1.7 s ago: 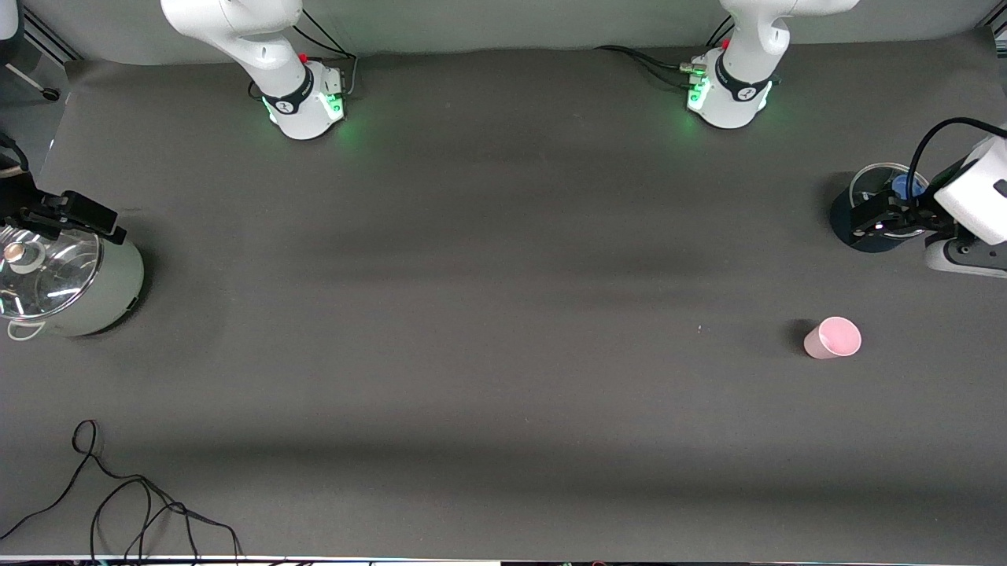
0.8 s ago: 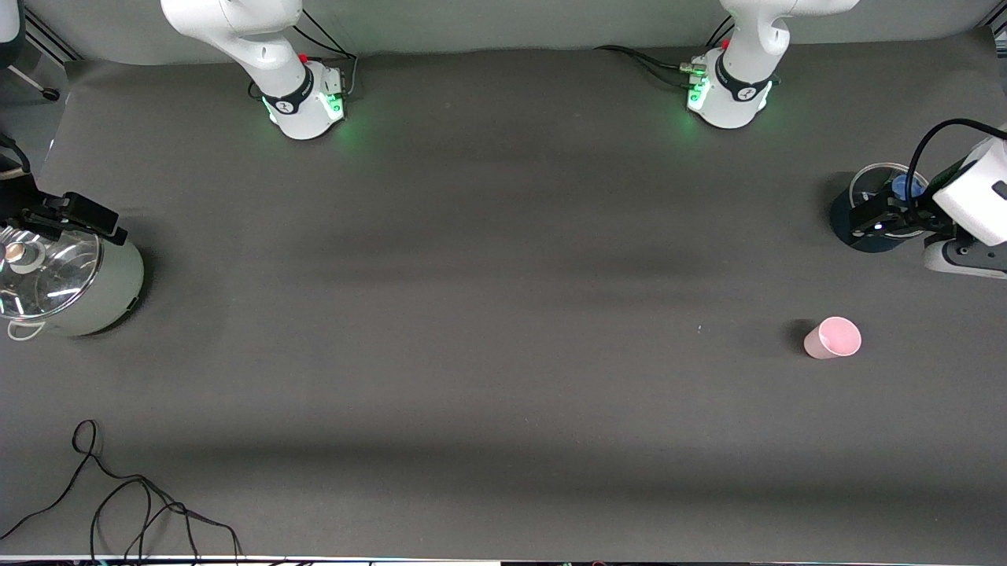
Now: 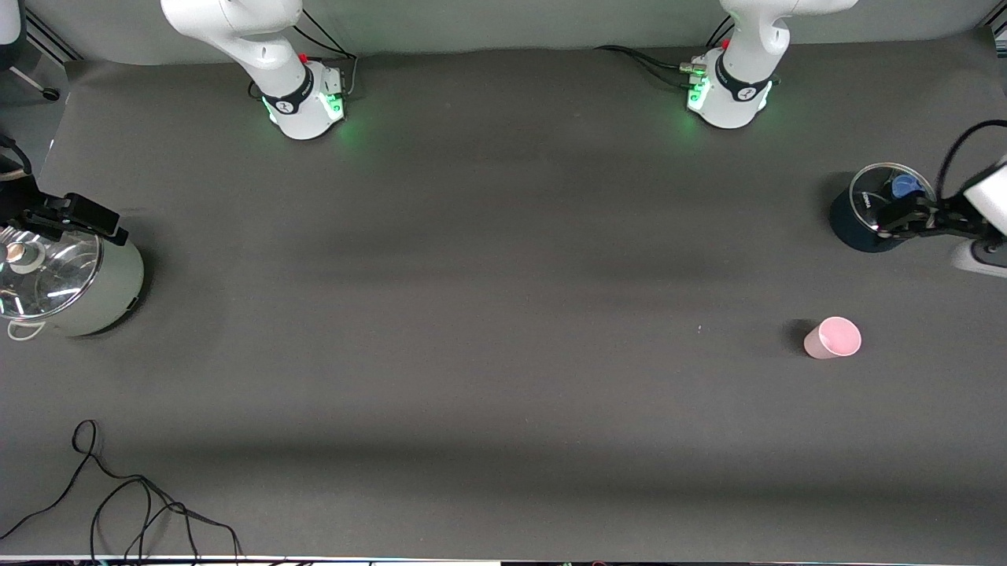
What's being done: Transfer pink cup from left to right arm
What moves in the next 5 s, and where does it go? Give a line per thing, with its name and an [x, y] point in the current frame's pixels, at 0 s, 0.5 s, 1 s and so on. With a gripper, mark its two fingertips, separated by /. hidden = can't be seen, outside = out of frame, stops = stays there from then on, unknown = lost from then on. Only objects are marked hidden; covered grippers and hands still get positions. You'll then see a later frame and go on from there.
pink cup: [832, 338] [832, 338] [832, 338] [832, 338] [832, 338] [832, 338] [832, 338] [832, 338] [832, 341] [832, 347] [832, 362]
robot's left gripper: [881, 241]/[952, 255] [943, 268]/[1002, 303] [951, 286]/[989, 331] [921, 302]/[944, 348] [887, 307]/[907, 351] [850, 316]/[871, 356] [832, 323]/[853, 363] [819, 329]/[839, 369] [815, 330]/[833, 368] [813, 337]/[825, 364] [813, 350]/[825, 379]

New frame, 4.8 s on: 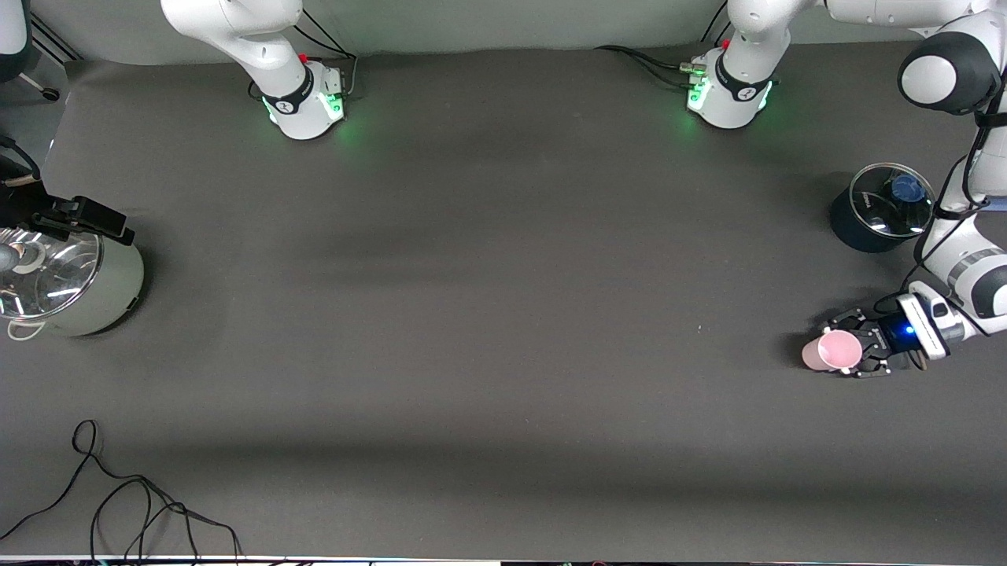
pink cup: [832, 351] [826, 386] [775, 406] [650, 353] [519, 267] [488, 239] [480, 232] [481, 234] [484, 237] stops
robot's left gripper: [813, 342]/[825, 370] [806, 375]/[820, 407] [753, 390]/[773, 426] [631, 340]/[655, 376] [510, 254]/[532, 287] [475, 222]/[496, 255] [476, 224]/[498, 257] [478, 226]/[500, 259] [480, 229]/[503, 262] stops
robot's right gripper: [70, 235]/[129, 239] [70, 235]/[129, 239] [69, 234]/[128, 239] [72, 229]/[131, 234] [89, 231]/[143, 235] [169, 218]/[205, 246] [289, 222]/[301, 275] [381, 192]/[392, 245] [437, 163]/[459, 210] [461, 187]/[485, 234] [461, 187]/[485, 234]

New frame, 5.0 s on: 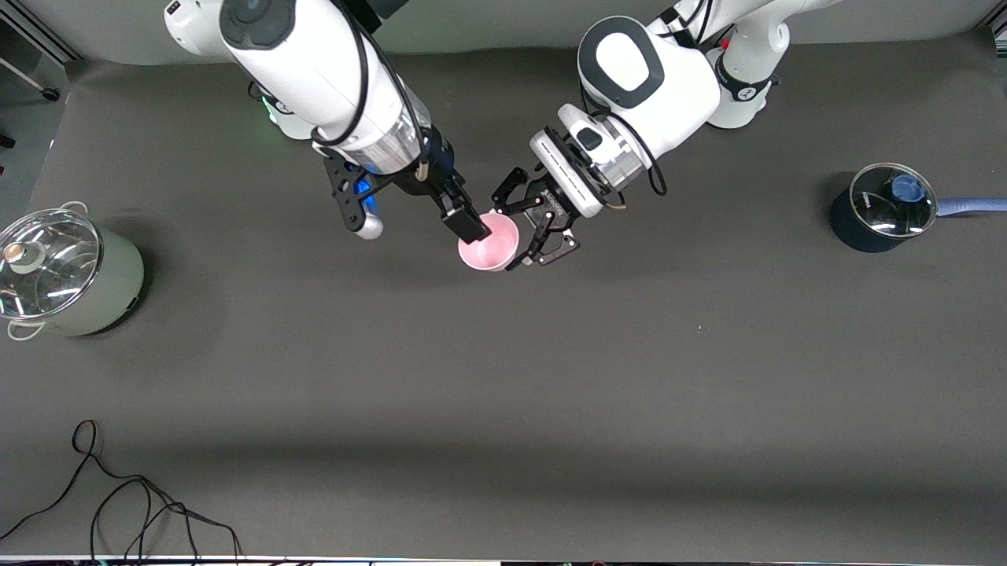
pink cup: [488, 242] [488, 242] [465, 243] [441, 244] [392, 249] [297, 259] [203, 270] [209, 287] [240, 305] [263, 316] [272, 321]
robot's left gripper: [483, 233]/[507, 266] [483, 233]/[507, 265] [481, 230]/[504, 263] [480, 230]/[505, 264] [483, 223]/[518, 271] [532, 273]/[572, 317] [601, 305]/[634, 350] [649, 298]/[669, 345] [753, 278]/[774, 319] [811, 256]/[860, 283] [869, 236]/[935, 244]
robot's right gripper: [461, 187]/[484, 234] [468, 201]/[490, 243] [479, 223]/[482, 229] [475, 224]/[477, 228] [388, 228]/[390, 232] [242, 224]/[246, 226] [164, 258]/[168, 259] [194, 302]/[198, 303] [230, 307]/[234, 308] [252, 316]/[255, 317] [253, 316]/[265, 319]

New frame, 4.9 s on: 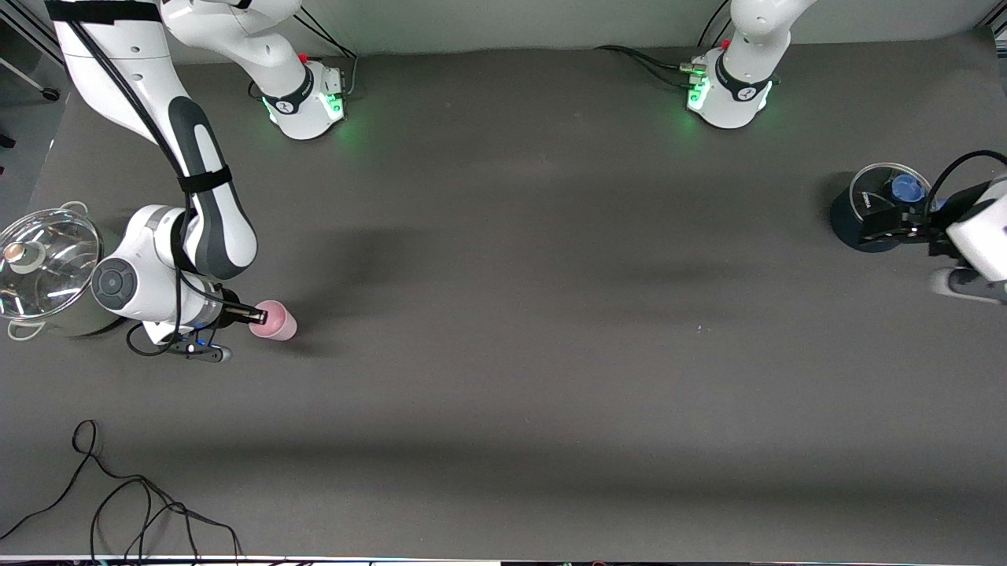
robot's left gripper: [863, 237]/[927, 248] [873, 227]/[945, 229] [874, 229]/[945, 233] [867, 213]/[939, 218] [860, 214]/[931, 219] [860, 221]/[931, 226] [858, 225]/[928, 230] [857, 225]/[927, 230] [852, 224]/[920, 230] stops
robot's right gripper: [255, 317]/[263, 318] [234, 317]/[268, 324] [200, 315]/[239, 323] [141, 279]/[188, 286] [80, 235]/[136, 241] [81, 232]/[137, 239] [86, 225]/[142, 232] [79, 223]/[133, 229] [82, 215]/[135, 221] [101, 217]/[158, 219] [97, 229]/[154, 230]

